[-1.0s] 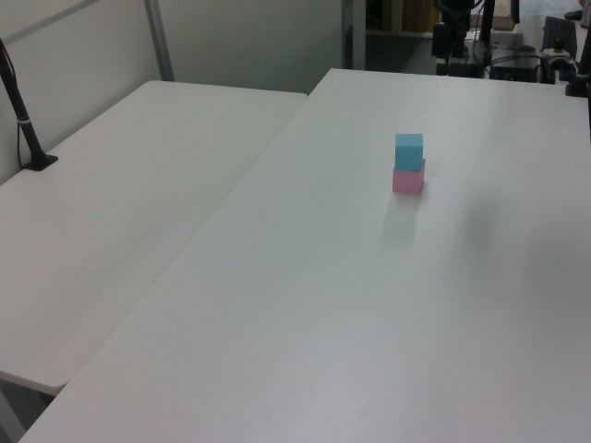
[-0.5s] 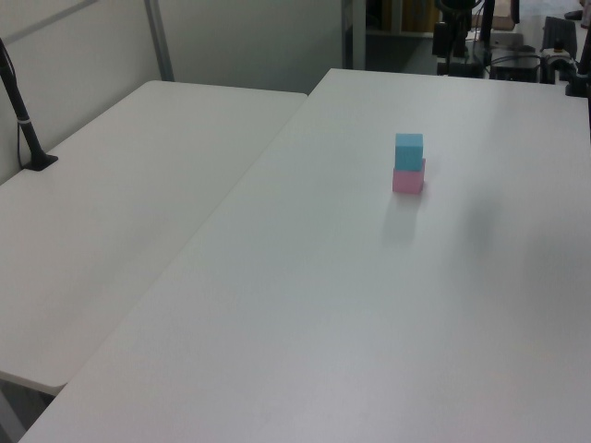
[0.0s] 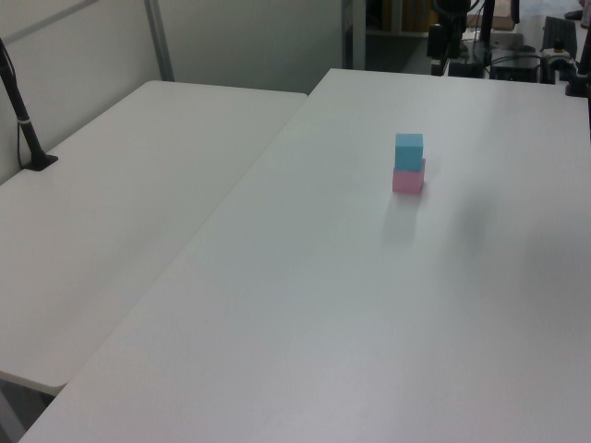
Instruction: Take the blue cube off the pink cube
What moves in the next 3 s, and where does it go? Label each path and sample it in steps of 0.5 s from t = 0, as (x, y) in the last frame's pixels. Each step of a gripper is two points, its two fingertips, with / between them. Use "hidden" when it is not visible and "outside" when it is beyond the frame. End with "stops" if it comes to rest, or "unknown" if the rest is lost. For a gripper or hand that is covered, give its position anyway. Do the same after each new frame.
blue cube: (409, 152) (409, 152) (407, 152) (424, 144) (469, 124) (494, 166) (499, 185)
black robot gripper: (437, 74)/(452, 57) (404, 127)/(415, 106) (395, 161)/(404, 142) (413, 151)/(420, 133) (459, 128)/(463, 111) (486, 173)/(487, 154) (490, 188)/(491, 171)

